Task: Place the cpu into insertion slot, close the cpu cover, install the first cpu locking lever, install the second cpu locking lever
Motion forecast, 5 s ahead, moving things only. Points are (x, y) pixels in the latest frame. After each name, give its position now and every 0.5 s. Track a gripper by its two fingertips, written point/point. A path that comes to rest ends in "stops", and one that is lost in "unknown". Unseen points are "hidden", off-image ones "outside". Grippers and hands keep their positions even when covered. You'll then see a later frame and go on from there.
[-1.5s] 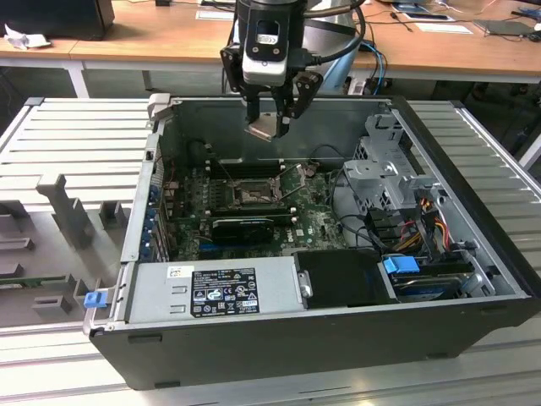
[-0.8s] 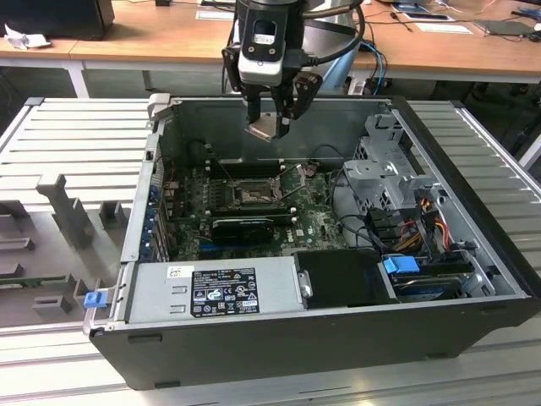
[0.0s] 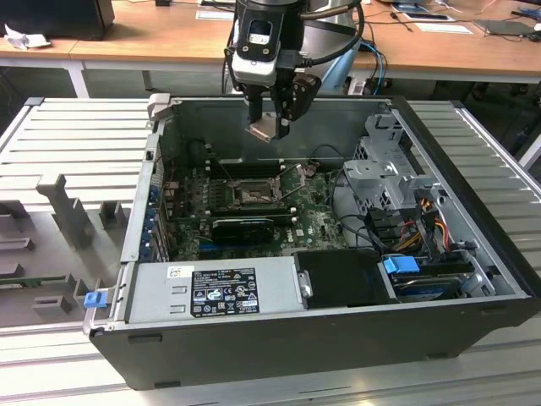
gripper: (280, 137)/(258, 124) (280, 139)/(259, 124) (278, 140)/(259, 125) (277, 140)/(259, 125) (277, 141)/(260, 125) (277, 142)/(261, 126) (277, 142)/(262, 126) (276, 143)/(263, 126) (275, 145)/(265, 128) stops

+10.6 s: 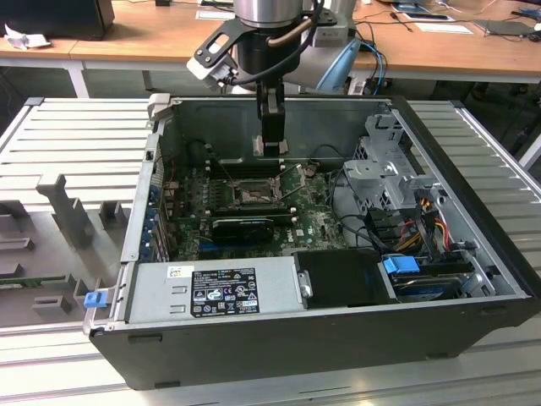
silver square CPU: (270, 145) (270, 147) (269, 149) (268, 154) (268, 159) (267, 163) (267, 167) (266, 170) (265, 174) (264, 176) (263, 180)
gripper: (271, 157)/(269, 139) (271, 158)/(269, 140) (271, 161)/(269, 143) (270, 166)/(268, 148) (270, 172)/(267, 154) (269, 174)/(267, 156) (269, 178)/(266, 160) (268, 182)/(266, 164) (266, 186)/(263, 168) (265, 188)/(263, 170) (265, 192)/(262, 174)

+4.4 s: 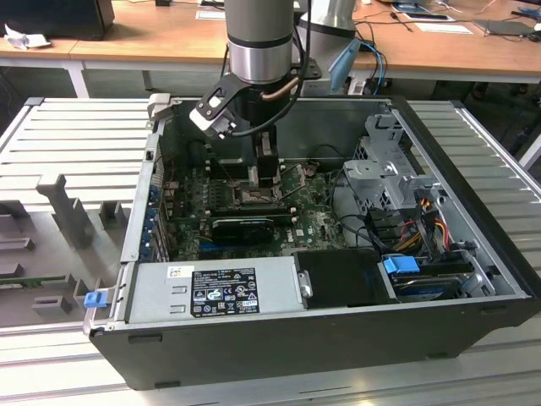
silver square CPU: (265, 175) (263, 179) (262, 181) (261, 182) (259, 184) (257, 185) stops
gripper: (265, 188)/(263, 169) (265, 191)/(263, 173) (263, 192)/(261, 174) (262, 193)/(259, 175) (259, 194)/(256, 177) (257, 196)/(255, 179) (257, 199)/(255, 182) stops

